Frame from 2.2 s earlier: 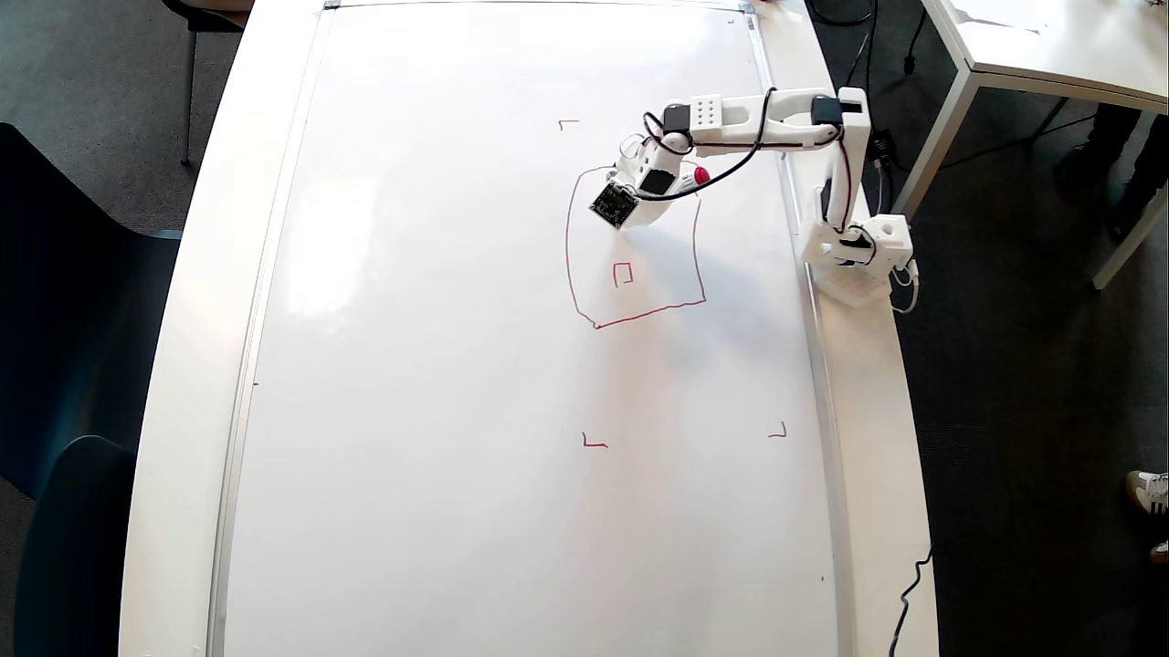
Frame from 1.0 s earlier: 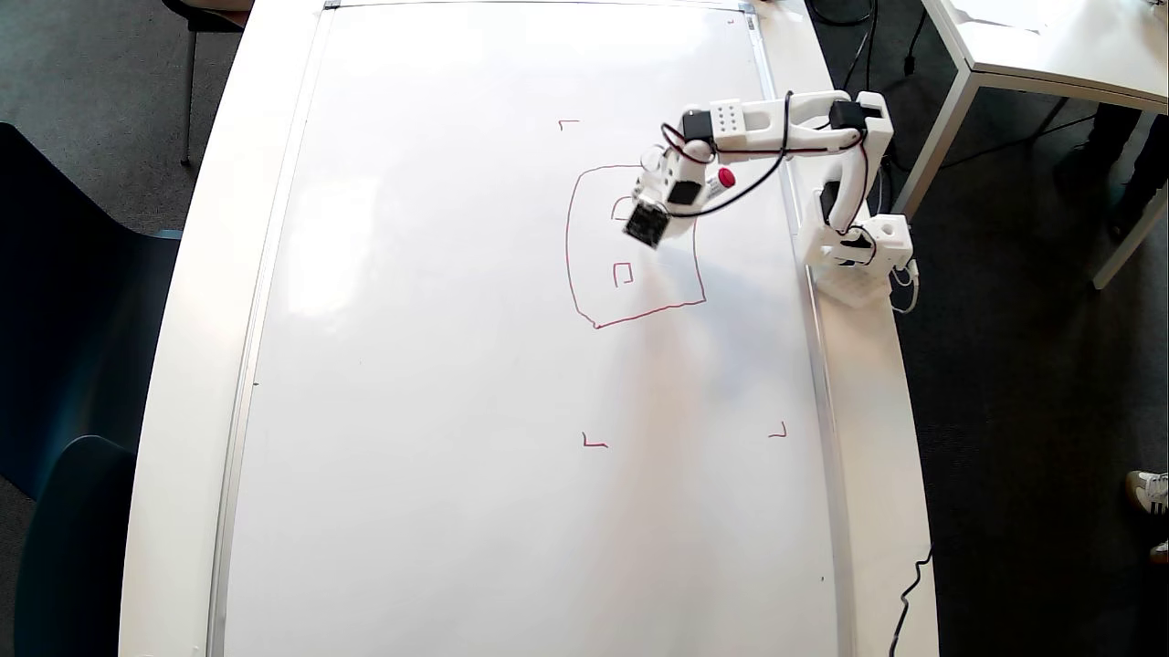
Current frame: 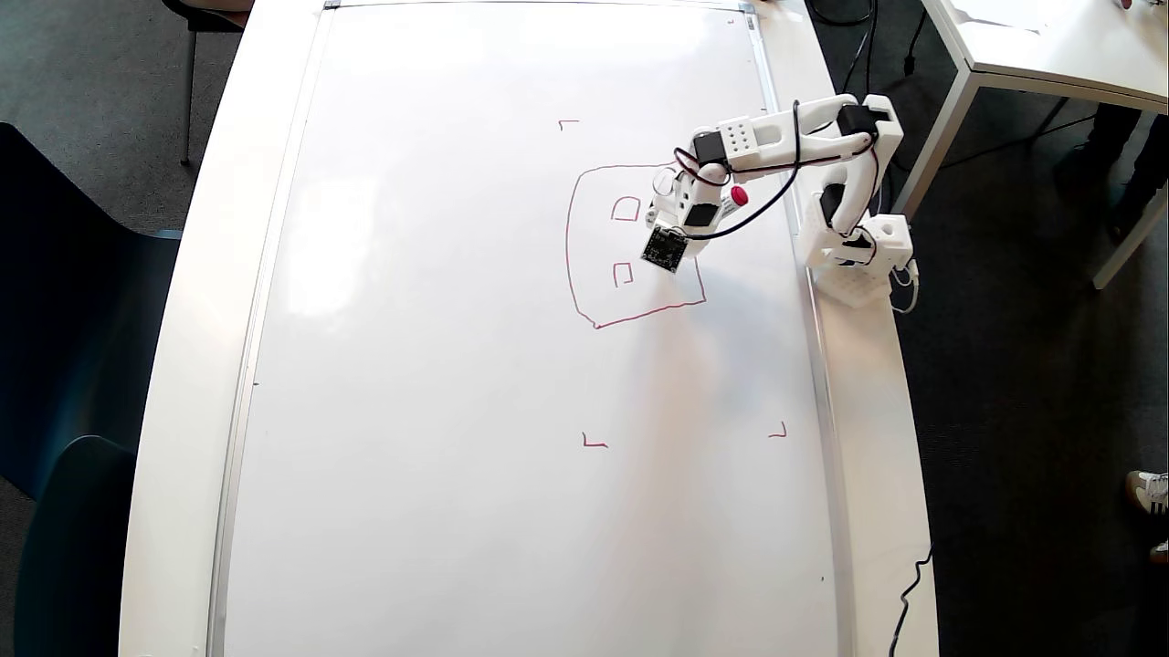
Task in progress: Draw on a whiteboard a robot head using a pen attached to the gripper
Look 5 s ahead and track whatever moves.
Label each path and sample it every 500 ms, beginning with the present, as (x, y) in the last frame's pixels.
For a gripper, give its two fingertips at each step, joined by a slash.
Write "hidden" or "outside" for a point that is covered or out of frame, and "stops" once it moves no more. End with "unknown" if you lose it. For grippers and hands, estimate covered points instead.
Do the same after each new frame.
red marker pen: (696, 223) (694, 212) (696, 203) (702, 205) (707, 211) (706, 218) (701, 220) (694, 215) (677, 207) (649, 210) (621, 213)
gripper: (655, 260)/(655, 260) (653, 242)/(653, 242) (658, 233)/(658, 233) (669, 236)/(669, 236) (673, 248)/(673, 248) (665, 253)/(665, 253) (654, 253)/(654, 253) (652, 252)/(652, 252) (624, 229)/(624, 229) (584, 230)/(584, 230) (565, 243)/(565, 243)

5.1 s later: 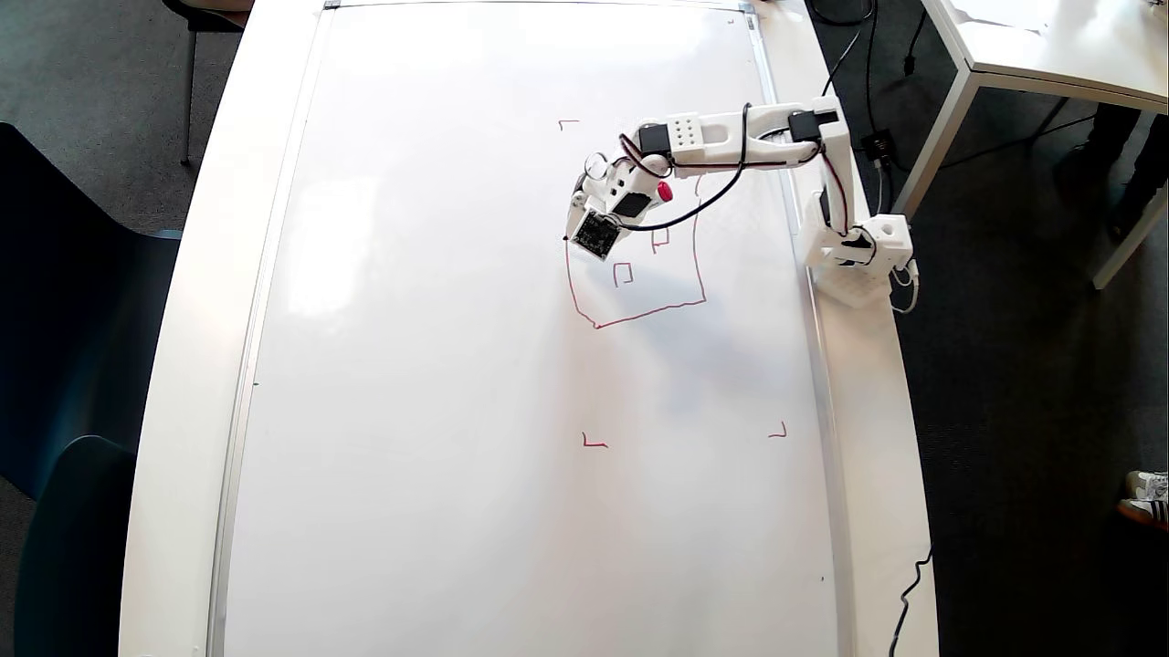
red marker pen: (616, 214) (616, 221) (612, 223) (588, 226) (588, 234) (585, 238) (582, 238) (584, 233) stops
gripper: (564, 244)/(564, 244) (568, 252)/(568, 252) (563, 254)/(563, 254) (539, 254)/(539, 254) (540, 262)/(540, 262) (532, 266)/(532, 266) (529, 265)/(529, 265) (528, 248)/(528, 248) (536, 247)/(536, 247) (548, 248)/(548, 248) (548, 262)/(548, 262)

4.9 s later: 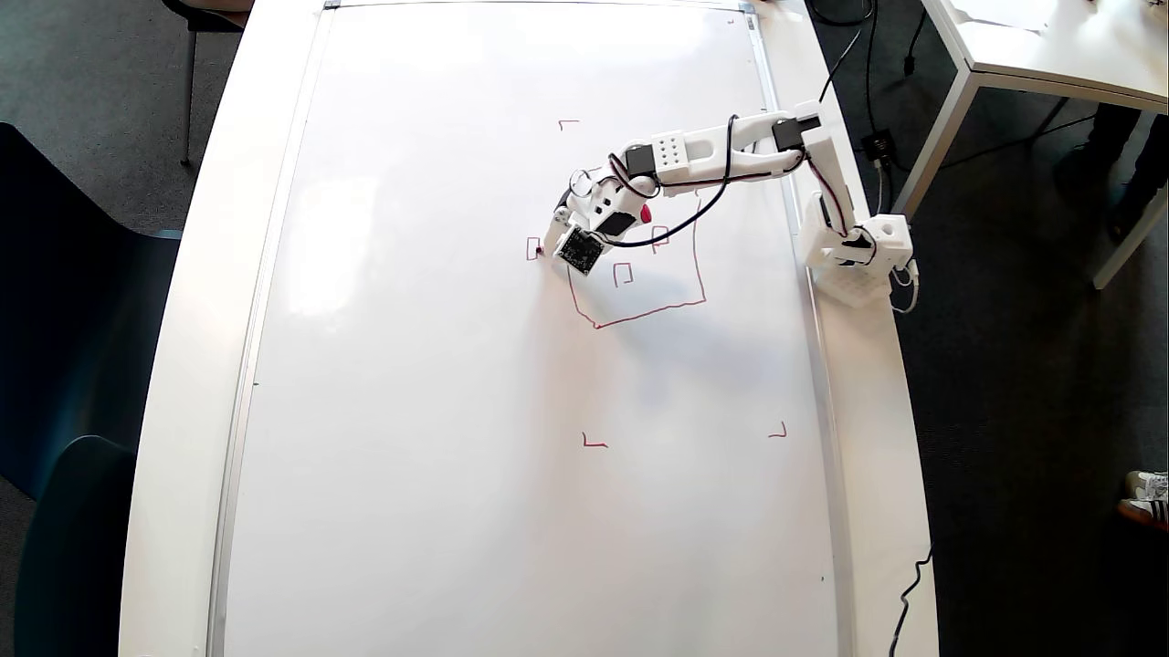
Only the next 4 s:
red marker pen: (594, 232) (579, 212) (623, 203) (686, 204) (725, 213) (716, 200) (710, 153) (775, 103) (855, 68)
gripper: (548, 262)/(548, 262) (522, 234)/(522, 234) (566, 227)/(566, 227) (634, 227)/(634, 227) (680, 238)/(680, 238) (669, 218)/(669, 218) (659, 162)/(659, 162) (744, 75)/(744, 75) (911, 59)/(911, 59)

